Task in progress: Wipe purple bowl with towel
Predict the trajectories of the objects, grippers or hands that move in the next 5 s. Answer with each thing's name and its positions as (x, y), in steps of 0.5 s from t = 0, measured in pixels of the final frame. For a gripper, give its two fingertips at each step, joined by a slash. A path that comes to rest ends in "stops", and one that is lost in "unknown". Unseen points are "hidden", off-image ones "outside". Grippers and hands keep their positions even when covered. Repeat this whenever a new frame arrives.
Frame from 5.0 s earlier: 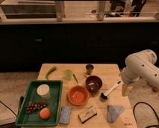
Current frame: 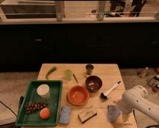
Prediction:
blue-gray towel: (114, 113) (114, 113) (114, 113) (114, 113) (114, 112) (114, 110) (114, 109) (114, 107) (114, 106) (114, 104) (114, 103)
robot's right gripper: (125, 119)/(114, 102) (125, 120)/(114, 102) (125, 120)/(115, 104) (126, 121)/(114, 103) (123, 120)/(111, 102) (118, 117)/(111, 106) (116, 113)/(115, 111) (118, 111)/(118, 110) (118, 109)/(117, 108) (116, 105)/(115, 104) (114, 102)/(114, 101)

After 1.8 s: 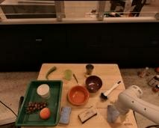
blue-gray towel: (114, 113) (114, 111) (114, 110) (114, 108) (114, 106) (114, 105) (114, 103) (112, 102) (111, 101) (109, 99) (107, 98)
robot's right gripper: (124, 120)/(112, 103) (120, 119)/(110, 104) (117, 114)/(113, 109) (116, 112)/(115, 111) (117, 110)/(117, 109) (117, 107)/(116, 106) (115, 103)/(114, 102) (113, 100)/(112, 99) (110, 97)/(109, 96) (106, 94)/(105, 93) (103, 92)/(102, 91)

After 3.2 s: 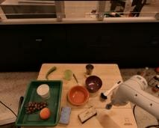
blue-gray towel: (114, 103) (112, 101) (110, 100) (108, 99) (106, 97) (104, 96) (102, 95) (100, 93) (98, 92) (97, 90) (96, 90)
robot's right gripper: (114, 102)/(114, 101) (111, 99)/(110, 98) (108, 95)/(107, 94) (105, 93)/(104, 92) (102, 92)/(101, 91) (98, 91)/(98, 90) (97, 90)/(96, 89) (95, 89)/(94, 88) (95, 89)/(94, 88) stops

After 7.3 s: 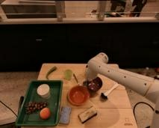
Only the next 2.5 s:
blue-gray towel: (89, 81) (90, 87) (93, 88) (94, 85) (92, 83) (90, 81)
robot's right gripper: (87, 78)/(86, 77) (88, 84)/(87, 83) (93, 87)/(92, 87) (96, 84)/(95, 84) (94, 79)/(93, 79) (90, 78)/(89, 77)

